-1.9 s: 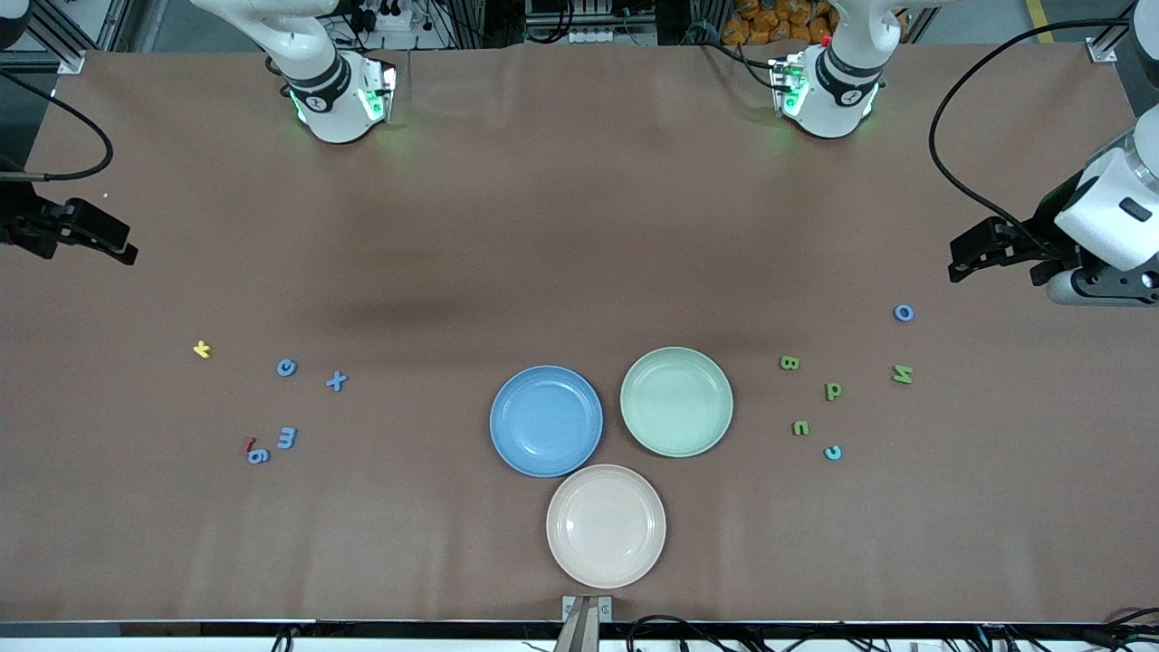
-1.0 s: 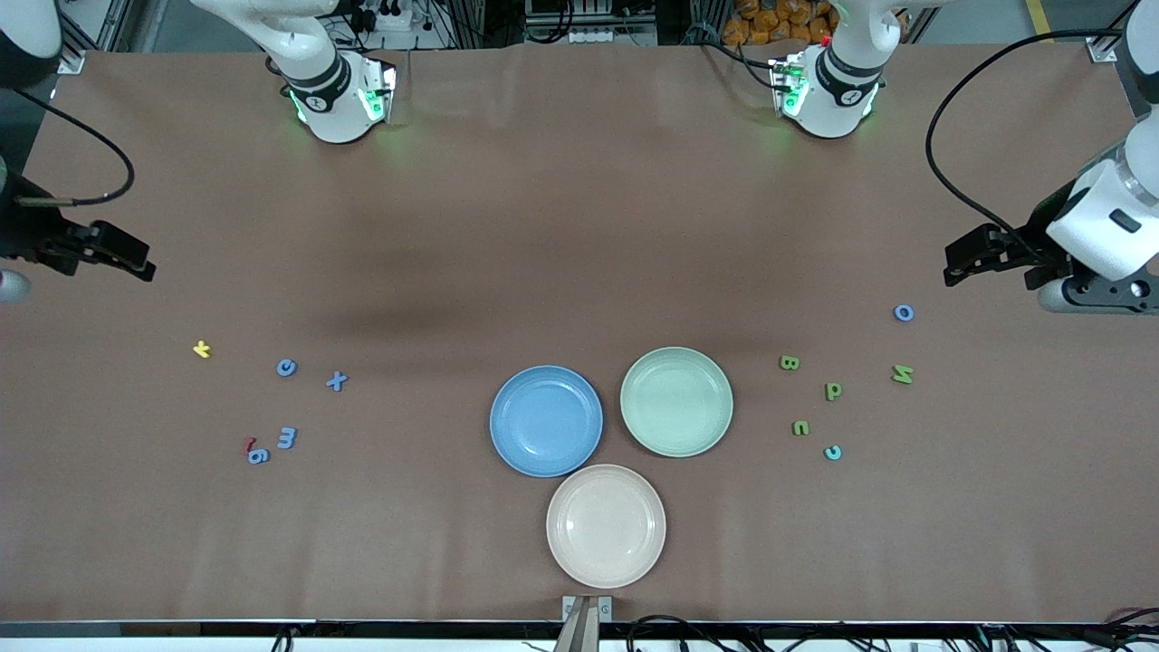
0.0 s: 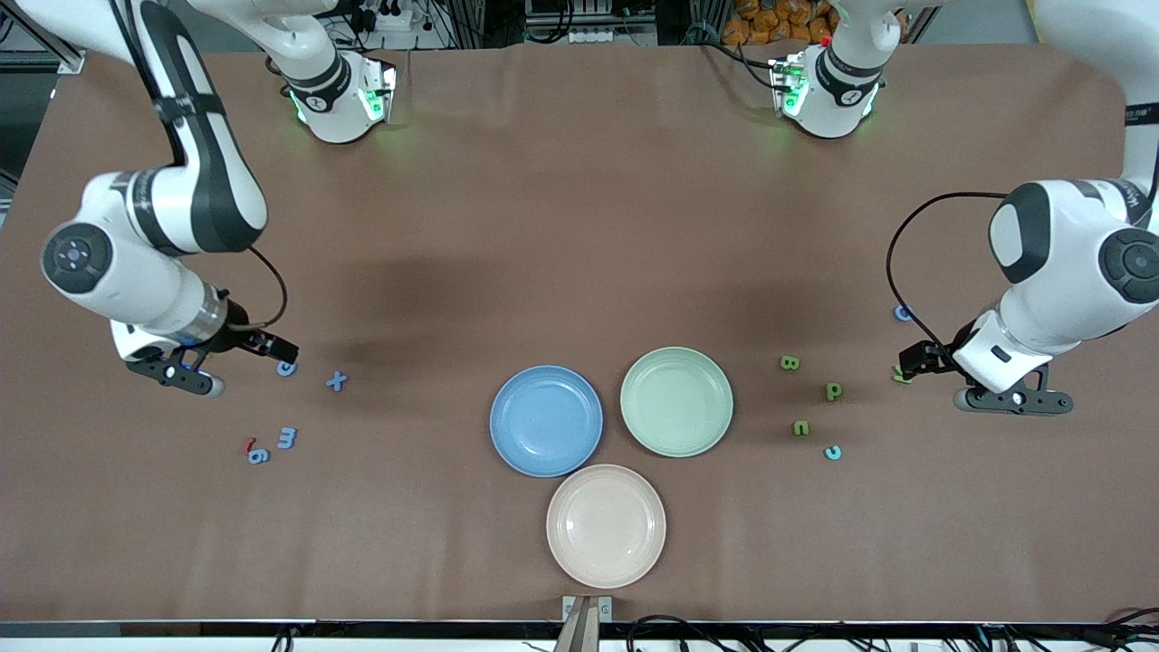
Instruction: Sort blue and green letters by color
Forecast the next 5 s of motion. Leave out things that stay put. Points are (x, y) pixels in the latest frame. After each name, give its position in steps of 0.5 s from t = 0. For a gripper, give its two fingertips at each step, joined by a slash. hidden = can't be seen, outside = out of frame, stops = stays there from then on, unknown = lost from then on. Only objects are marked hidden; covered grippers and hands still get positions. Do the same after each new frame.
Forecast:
blue letter X: (337, 380) (337, 380) (337, 380) (337, 380) (337, 380) (337, 380) (337, 380) (337, 380) (340, 380) (344, 381) (367, 386)
green letter N: (902, 375) hidden hidden (902, 375) (902, 375) (891, 378) (828, 393) (745, 399) (714, 403) (685, 407) (685, 407)
robot's left gripper: (906, 376)/(964, 379) (890, 388)/(942, 393) (875, 386)/(923, 393) (886, 371)/(934, 379) (891, 373)/(921, 379) (889, 379)/(907, 382) (817, 392)/(837, 392) (727, 400)/(745, 396) (677, 405)/(706, 398) (718, 402)/(768, 400) (766, 375)/(814, 381)
robot's right gripper: (244, 342)/(292, 358) (288, 355)/(325, 379) (320, 357)/(352, 383) (327, 363)/(361, 387) (322, 370)/(356, 394) (313, 372)/(348, 394) (328, 370)/(363, 394) (323, 372)/(357, 395) (335, 383)/(347, 392) (335, 383)/(347, 391) (357, 389)/(368, 398)

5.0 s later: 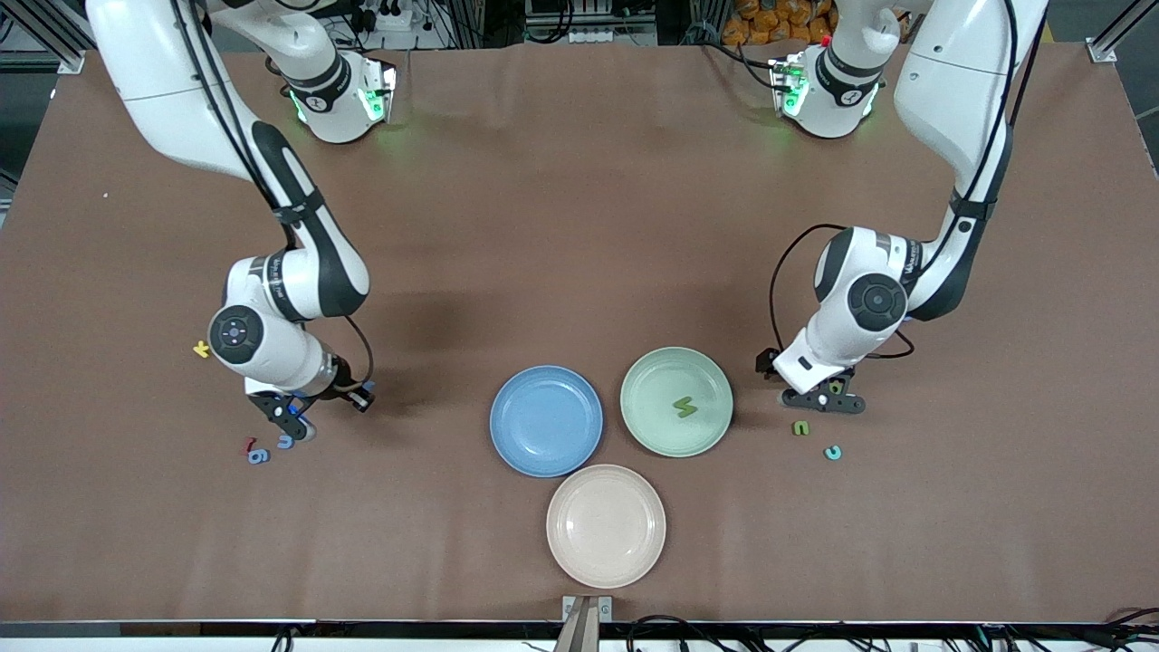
blue letter X: (368, 386) (428, 388) (487, 395) (509, 422) (521, 446) stops
green letter B: hidden hidden hidden hidden (770, 388) hidden (712, 409) stops
robot's left gripper: (766, 375)/(815, 380) (768, 357)/(813, 363) (782, 361)/(802, 364) (784, 374)/(801, 376) (739, 385)/(757, 385) (692, 394)/(714, 392) (732, 399)/(783, 399) (798, 392)/(848, 400) (811, 388)/(860, 397) (813, 387)/(855, 395) (821, 392)/(835, 395)
robot's right gripper: (358, 389)/(369, 398) (421, 388)/(431, 400) (482, 393)/(489, 406) (508, 423)/(513, 438) (511, 414)/(523, 454) (427, 423)/(452, 463) (347, 428)/(384, 456) (295, 414)/(336, 435) (276, 388)/(318, 403) (262, 375)/(304, 388) (264, 357)/(305, 371)

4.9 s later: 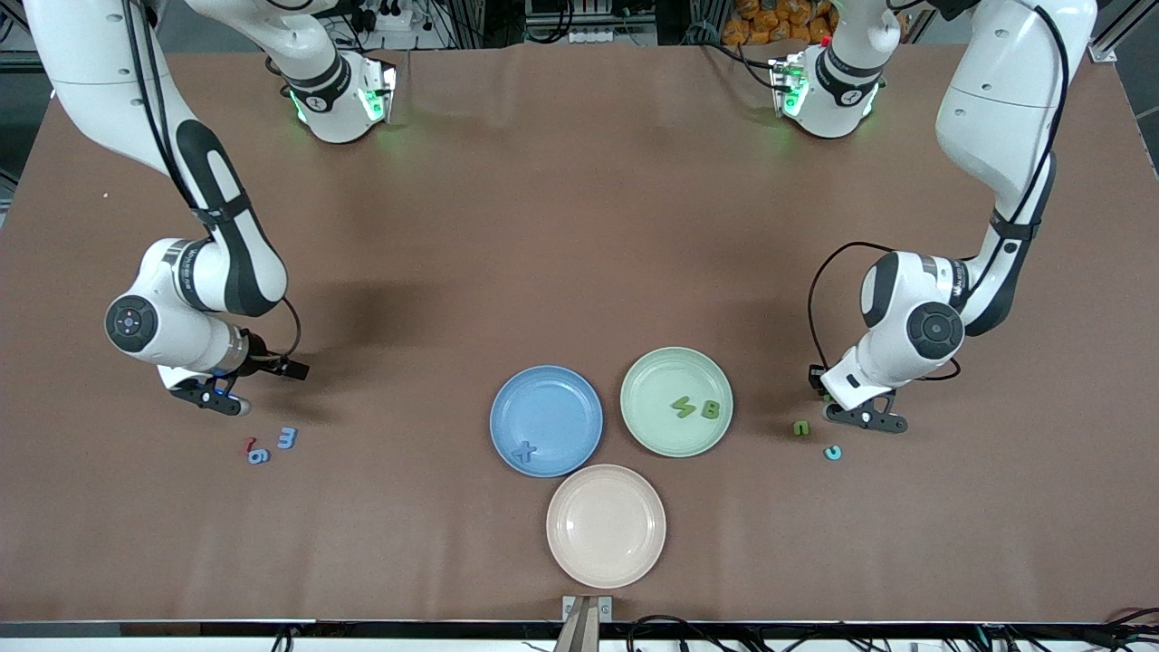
blue letter G: hidden hidden hidden hidden hidden hidden hidden hidden (493, 419) (529, 438) (560, 455)
green letter P: (833, 391) hidden hidden hidden (712, 395) (712, 395) (712, 395) (712, 395) (712, 395) hidden hidden
robot's left gripper: (820, 391)/(836, 394) (801, 397)/(816, 398) (712, 385)/(727, 383) (700, 393)/(736, 390) (767, 400)/(819, 404) (781, 417)/(832, 423) (776, 429)/(826, 436) (774, 430)/(818, 436) (787, 425)/(801, 427) (765, 424)/(779, 425) (691, 402)/(705, 400)
robot's right gripper: (263, 358)/(304, 372) (262, 357)/(303, 370) (266, 359)/(306, 373) (275, 362)/(303, 372) (280, 366)/(294, 370) (293, 373)/(307, 377) (327, 389)/(342, 396) (402, 398)/(414, 409) (492, 413)/(500, 429) (510, 417)/(527, 454) (409, 425)/(445, 454)

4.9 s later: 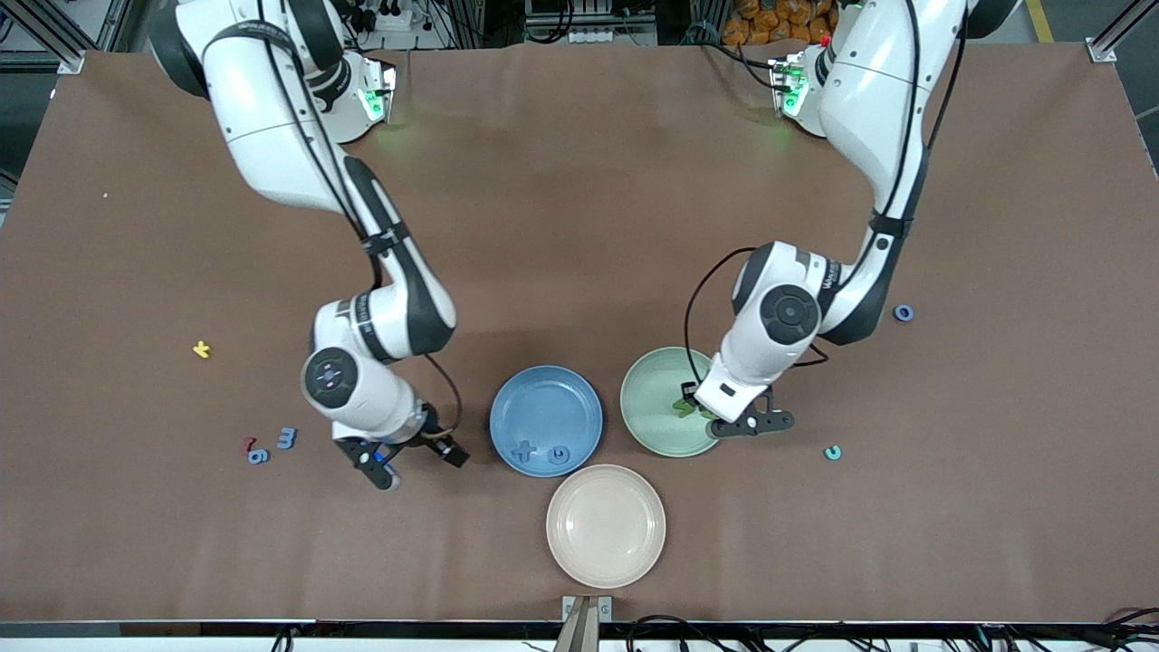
blue letter E: (288, 436) (288, 436) (288, 436) (288, 436) (288, 436) (288, 436) (288, 436) (316, 436) (393, 429) (481, 419) (535, 442)
robot's left gripper: (698, 405)/(712, 403) (685, 408)/(725, 402) (759, 430)/(810, 426) (847, 438)/(898, 438) (893, 428)/(952, 426) (899, 373)/(962, 368) (934, 281)/(1006, 276) (940, 220)/(1015, 216) (940, 214)/(1016, 211) (946, 214)/(1022, 211) (952, 215)/(1028, 212)
robot's right gripper: (427, 424)/(461, 454) (318, 418)/(363, 435) (257, 415)/(304, 420) (243, 423)/(291, 422) (260, 428)/(307, 433) (270, 434)/(314, 439) (283, 438)/(301, 441) (305, 438)/(317, 440) (383, 428)/(394, 434) (479, 415)/(488, 424) (526, 416)/(538, 435)

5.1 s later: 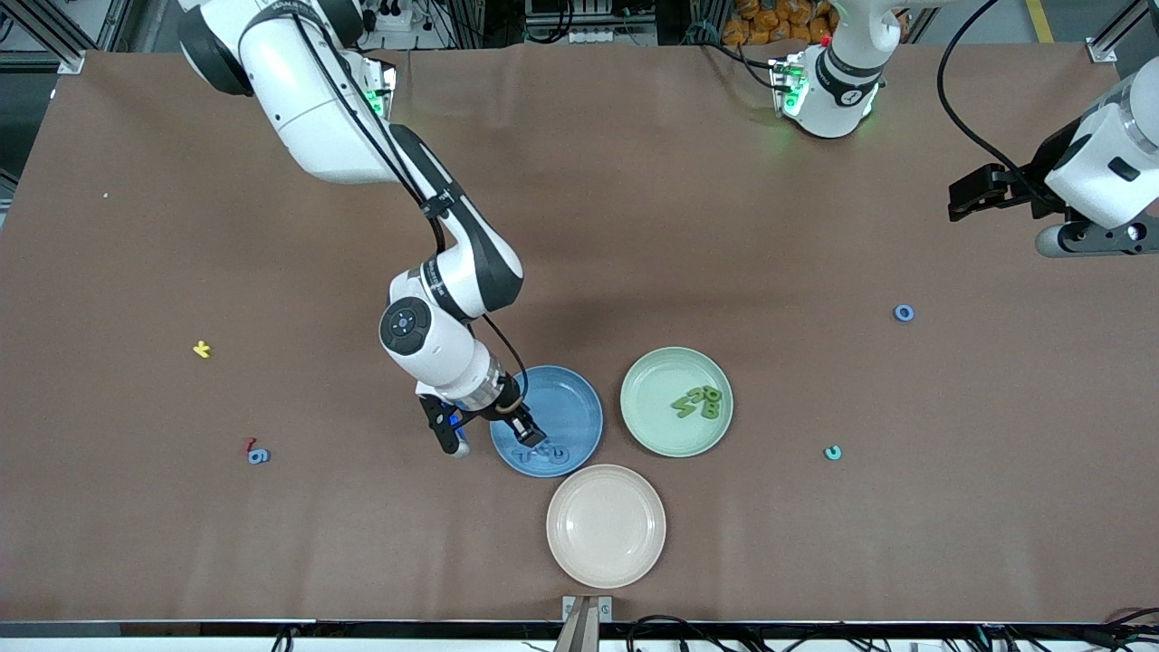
robot's right gripper: (526, 413)/(542, 437) (445, 421)/(477, 453) (314, 438)/(358, 454) (245, 440)/(283, 465) (259, 442)/(282, 479) (234, 439)/(251, 479) (254, 437)/(269, 480) (254, 440)/(268, 482) (259, 441)/(274, 482) (226, 440)/(243, 480) (251, 446)/(269, 487)

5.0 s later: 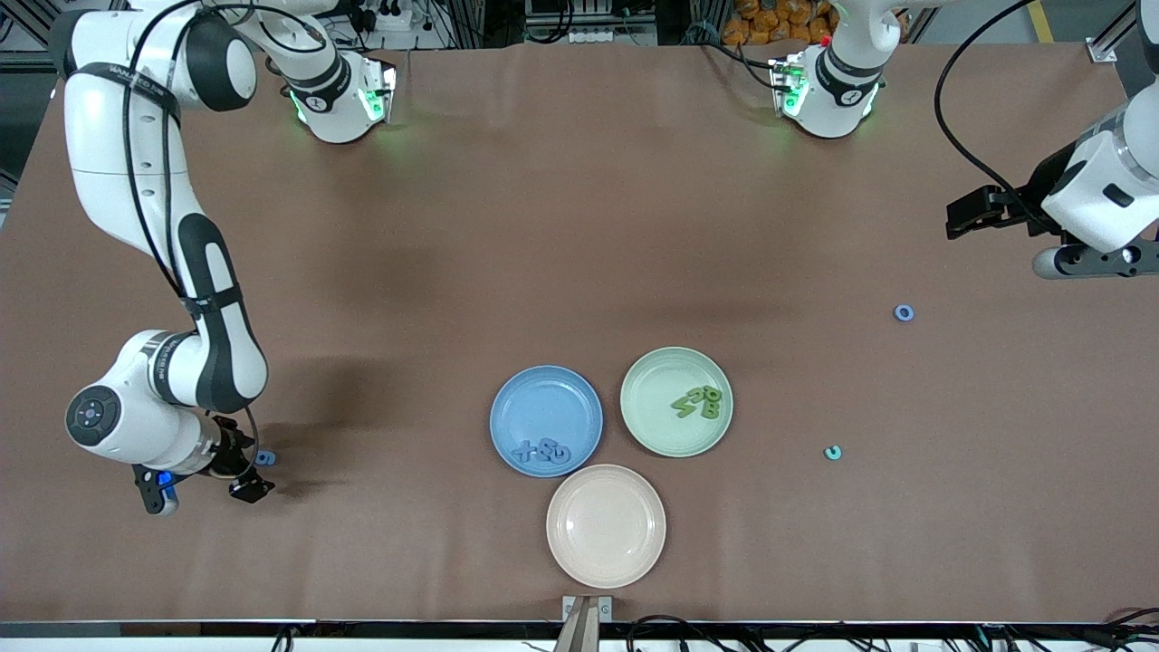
blue letter X: (525, 449) (525, 449) (525, 449) (525, 449) (525, 449) (525, 449) (525, 449) (525, 449) (525, 449) (514, 450) (474, 453)
blue letter G: (560, 455) (560, 455) (560, 455) (560, 455) (560, 455) (560, 455) (560, 455) (560, 455) (560, 455) (546, 458) (497, 470)
blue letter E: (545, 447) (545, 447) (545, 447) (545, 447) (545, 447) (545, 447) (545, 447) (545, 447) (545, 445) (533, 446) (492, 456)
blue lowercase letter g: (264, 458) (265, 459) (267, 461) (275, 462) (307, 465) (361, 466) (459, 459) (520, 448) (548, 440) (556, 441) (512, 463)
blue plate: (545, 420) (545, 420) (545, 420) (545, 420) (545, 420) (545, 420) (545, 420) (545, 420) (545, 420) (536, 424) (504, 439)
robot's right gripper: (251, 446)/(269, 487) (263, 444)/(277, 487) (257, 444)/(271, 485) (264, 460)/(272, 478) (277, 463)/(283, 474) (354, 465)/(359, 477) (453, 460)/(456, 473) (536, 432)/(538, 449) (525, 406)/(538, 449) (454, 400)/(484, 435) (381, 395)/(421, 420)

